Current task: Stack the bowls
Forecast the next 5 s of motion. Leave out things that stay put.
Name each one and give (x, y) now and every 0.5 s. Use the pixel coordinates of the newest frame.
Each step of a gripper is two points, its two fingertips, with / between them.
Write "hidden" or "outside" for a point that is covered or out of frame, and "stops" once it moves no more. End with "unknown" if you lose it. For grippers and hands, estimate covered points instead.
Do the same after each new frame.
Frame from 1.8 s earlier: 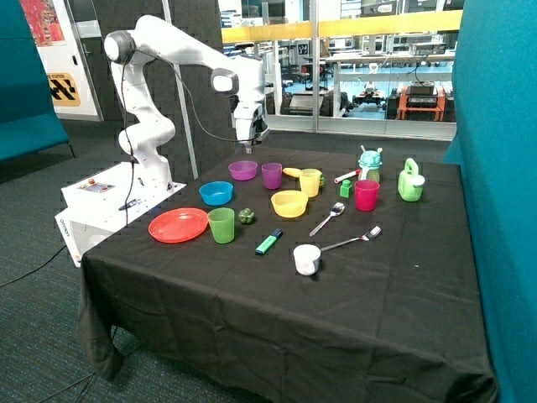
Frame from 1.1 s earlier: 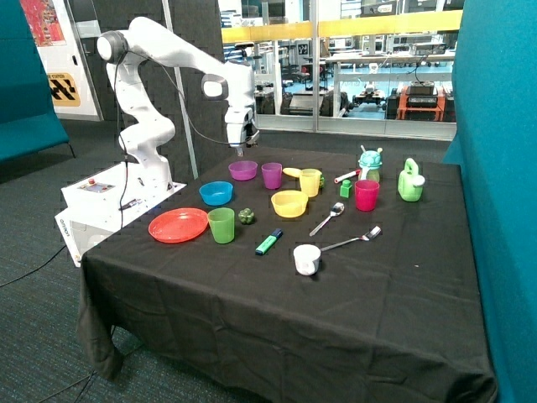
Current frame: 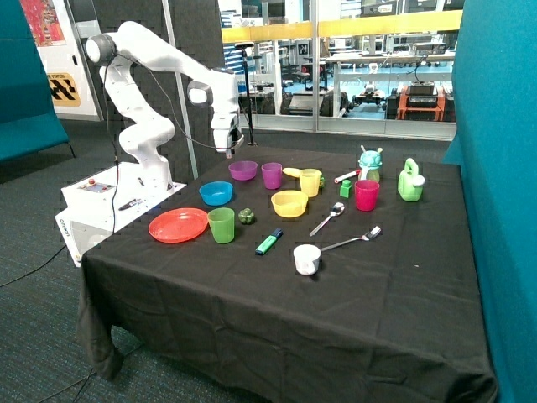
gripper: (231, 158)/(233, 155) (234, 157)/(235, 154) (235, 160)/(236, 157) (235, 163)/(236, 160) (237, 168)/(237, 164) (239, 170)/(239, 167) (240, 174)/(240, 171) (241, 176)/(242, 173) (243, 175)/(243, 175) (242, 175)/(242, 175) (244, 169)/(244, 169)

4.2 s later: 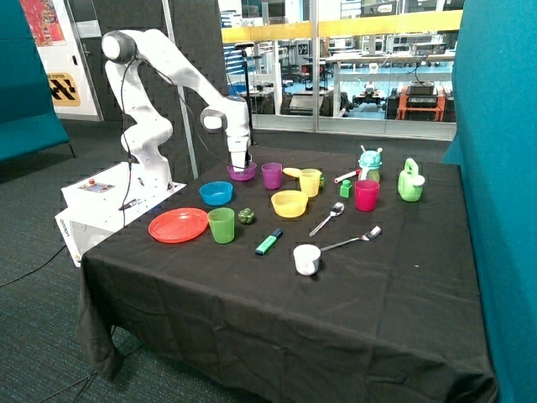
purple bowl: (242, 171) (243, 169) (245, 166) (242, 162) (236, 161) (229, 164) (224, 169) (219, 174) (214, 178) (212, 183) (214, 186)
gripper: (242, 175)/(242, 175) (242, 173)/(242, 173) (245, 167)/(245, 167) (244, 160)/(244, 160) (233, 160)/(234, 160) (224, 165)/(224, 164) (219, 169)/(219, 169) (212, 175)/(212, 175) (206, 179)/(207, 179) (205, 184)/(205, 183) (207, 187)/(207, 187)

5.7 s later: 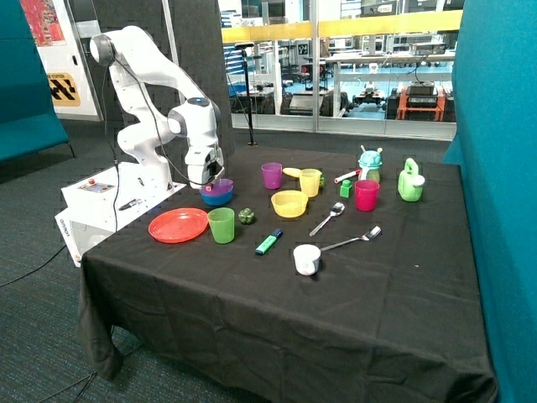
gripper: (211, 190)/(211, 189) (211, 191)/(211, 191) (210, 191)/(211, 189) (208, 193)/(214, 186) (215, 188)/(221, 182) (227, 184)/(232, 178) (236, 180)/(242, 175) (237, 181)/(246, 176) (241, 181)/(252, 176) (250, 183)/(260, 178) (256, 186)/(266, 181)

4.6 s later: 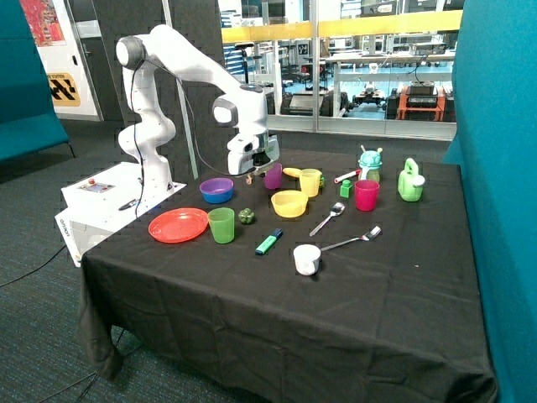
gripper: (252, 183)/(262, 178) (256, 187)/(267, 182) (258, 192)/(269, 186) (260, 197)/(271, 192) (264, 200)/(275, 194) (267, 203)/(278, 197) (269, 206)/(280, 200) (271, 209)/(281, 203) (271, 209)/(278, 205) (271, 207)/(274, 205) (271, 205)/(272, 205)

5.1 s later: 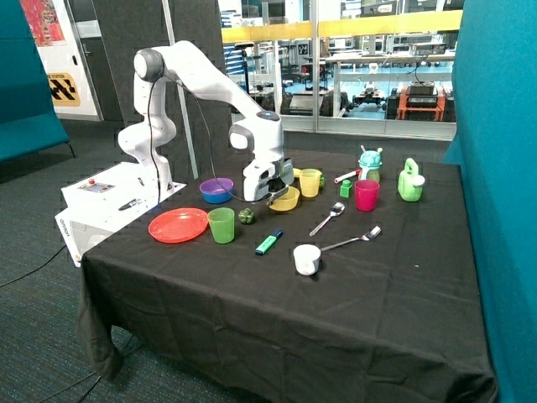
yellow bowl: (283, 198) (278, 191) (272, 184) (263, 176) (255, 174) (247, 172) (238, 170) (230, 170) (223, 171) (217, 173) (214, 176)
gripper: (271, 205)/(271, 204) (267, 197)/(267, 196) (262, 186)/(262, 186) (253, 180)/(253, 179) (246, 176)/(246, 176) (238, 173)/(238, 173) (230, 173)/(230, 172) (222, 172)/(222, 172) (215, 174)/(215, 173) (208, 176)/(209, 176) (204, 179)/(204, 179)

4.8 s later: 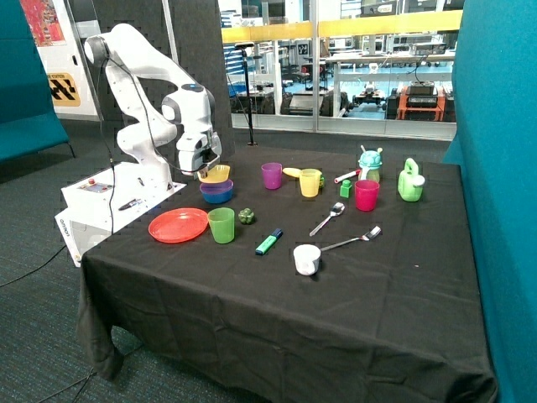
yellow bowl: (214, 175) (214, 177) (214, 180) (214, 182) stops
gripper: (205, 178)/(206, 177) (203, 181)/(203, 180) (204, 183)/(205, 183) (206, 186)/(206, 185) (207, 188)/(208, 187) (208, 189)/(208, 188) (206, 192)/(211, 187) (206, 192)/(214, 185) (206, 186)/(215, 178) (207, 178)/(215, 170) (204, 173)/(212, 166)

